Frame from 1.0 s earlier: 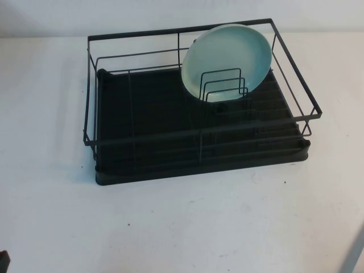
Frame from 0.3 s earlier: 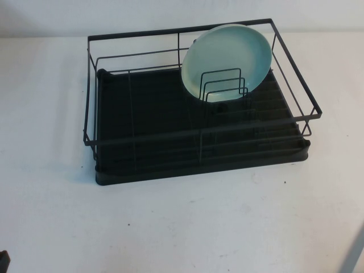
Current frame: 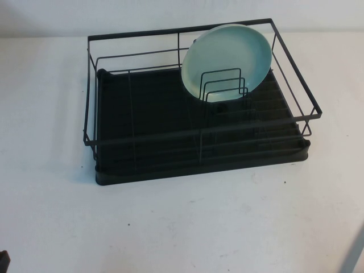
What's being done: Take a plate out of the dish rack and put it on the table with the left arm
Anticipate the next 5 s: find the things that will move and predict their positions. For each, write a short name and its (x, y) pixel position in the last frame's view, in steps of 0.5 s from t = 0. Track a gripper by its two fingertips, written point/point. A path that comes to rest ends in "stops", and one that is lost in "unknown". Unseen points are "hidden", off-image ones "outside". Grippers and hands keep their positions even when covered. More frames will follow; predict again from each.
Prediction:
light green plate: (226, 63) (226, 63) (226, 63) (226, 63) (226, 63) (226, 63) (226, 63) (227, 63) (228, 62) (229, 61) (237, 0)
robot's left gripper: (2, 259)/(2, 259) (3, 259)/(3, 259) outside (0, 201)/(0, 201) (39, 41)/(39, 41) outside outside/(217, 20) (205, 23)/(225, 40) (202, 35)/(222, 51) (209, 40)/(213, 43) outside

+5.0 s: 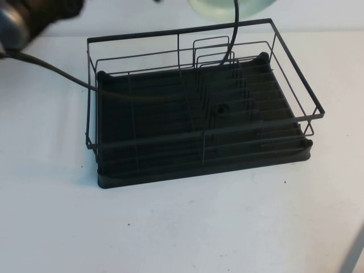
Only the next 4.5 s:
light green plate: (237, 0) (268, 36) (236, 204) (212, 218) (197, 226) stops
robot's left gripper: outside outside (190, 180)/(193, 180) (162, 213)/(166, 212) (121, 181)/(135, 172) (71, 175)/(72, 175) outside outside (3, 249)/(3, 249) (10, 260)/(10, 260)

